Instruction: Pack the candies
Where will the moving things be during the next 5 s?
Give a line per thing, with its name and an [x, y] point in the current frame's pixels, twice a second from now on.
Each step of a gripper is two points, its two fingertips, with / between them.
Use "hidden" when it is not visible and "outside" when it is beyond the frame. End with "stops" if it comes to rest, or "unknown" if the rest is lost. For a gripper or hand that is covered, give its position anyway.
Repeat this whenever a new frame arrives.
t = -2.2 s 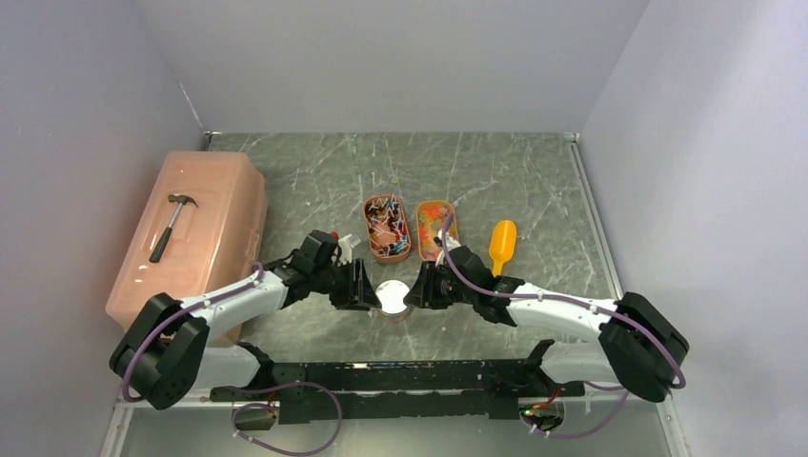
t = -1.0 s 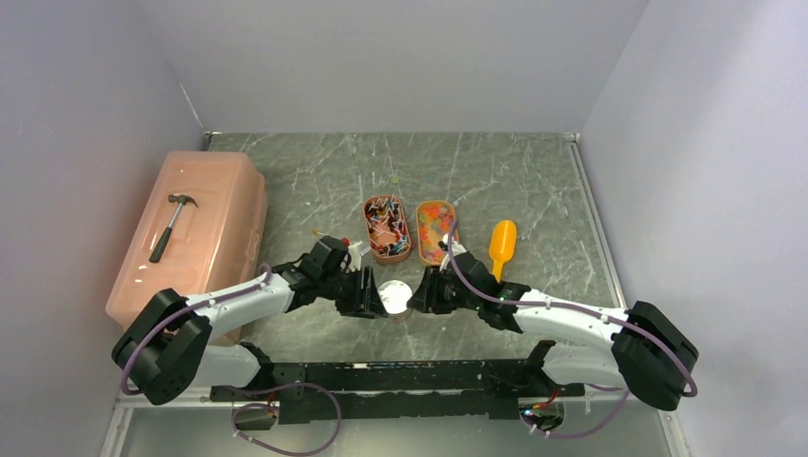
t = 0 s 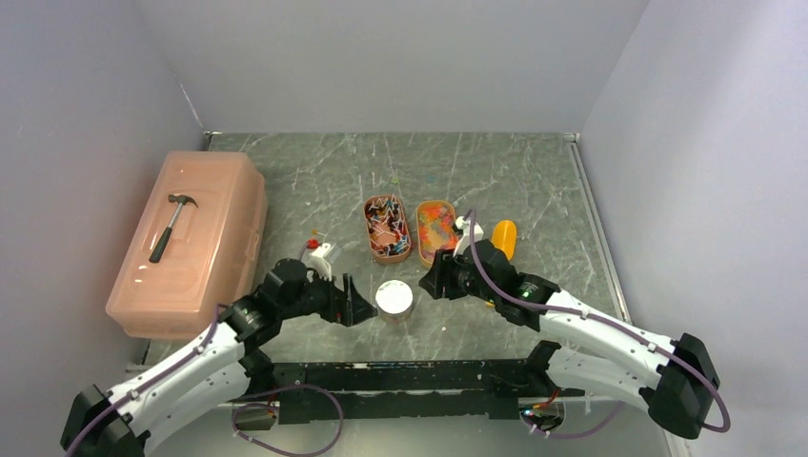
robot's left gripper: [355, 303]/[376, 310] [360, 303]/[382, 315] [365, 307]/[390, 324] [377, 304]/[402, 323] [387, 301]/[413, 319] [391, 298]/[418, 317] stops
robot's right gripper: [421, 281]/[436, 278] [427, 277]/[443, 273] [428, 277]/[445, 273] [430, 276]/[447, 272] [430, 276]/[447, 272] [430, 278]/[447, 273] [426, 283]/[444, 278] [416, 279]/[429, 275] [411, 279]/[418, 277] [412, 282]/[416, 281] [421, 289]/[422, 289]

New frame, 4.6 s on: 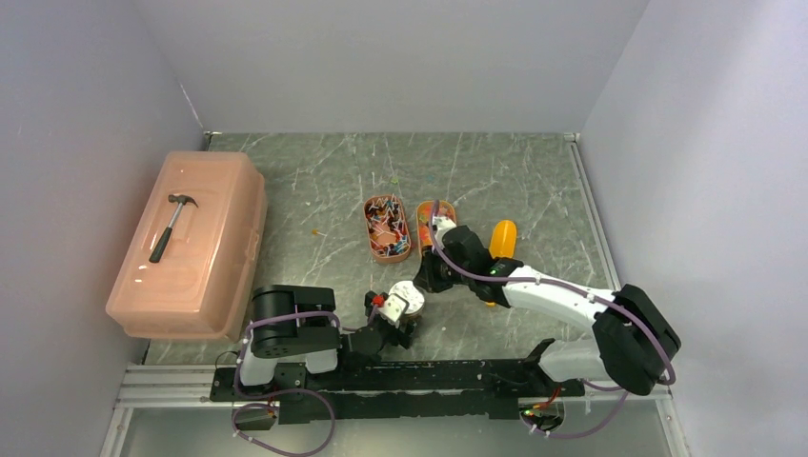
robot's right gripper: [414, 282]/[416, 281] [422, 295]/[424, 294] [423, 296]/[428, 294] [413, 278]/[421, 275] [408, 280]/[414, 277] [414, 281]/[416, 281] [419, 291]/[422, 290] [414, 315]/[415, 315] [430, 296]/[433, 295] [415, 279]/[423, 276] [409, 279]/[415, 276]

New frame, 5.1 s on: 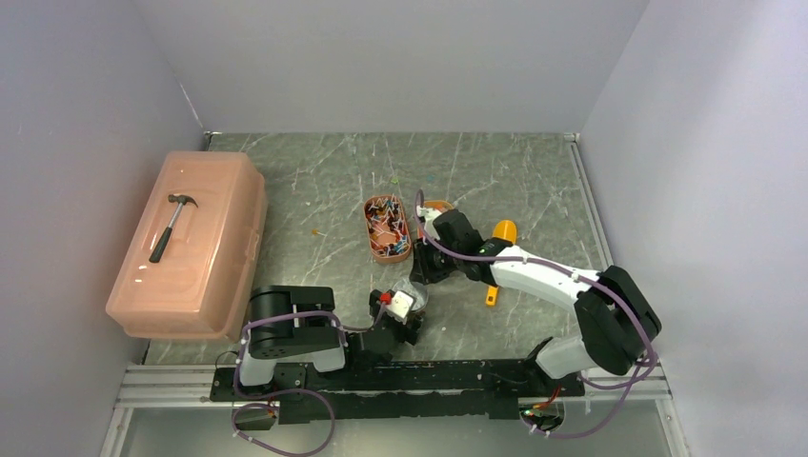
robot's right gripper: [410, 279]/[415, 276] [418, 284]/[421, 283] [428, 297]/[430, 296] [432, 311]/[439, 308] [422, 272]/[432, 269] [409, 281]/[417, 277] [413, 282]/[416, 281] [411, 311]/[412, 311] [433, 317]/[437, 315] [433, 290]/[444, 287] [425, 281]/[432, 279]

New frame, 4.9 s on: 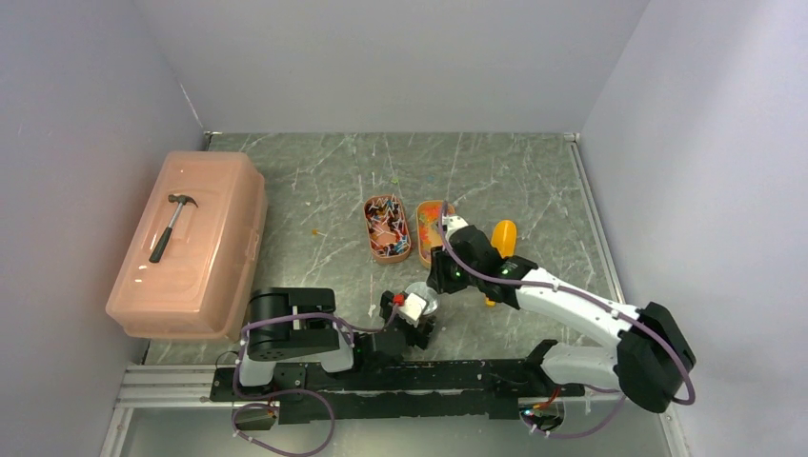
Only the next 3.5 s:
robot's left gripper: [407, 300]/[434, 318] [407, 300]/[434, 318] [408, 301]/[435, 320] [409, 299]/[437, 317] [406, 303]/[434, 322] [381, 312]/[406, 336] [370, 294]/[398, 319] [330, 248]/[366, 263]
robot's right gripper: [428, 282]/[436, 279] [423, 282]/[428, 280] [435, 293]/[438, 292] [440, 315]/[447, 313] [444, 299]/[457, 296] [445, 288]/[462, 283] [452, 263]/[477, 257] [464, 248]/[503, 242]

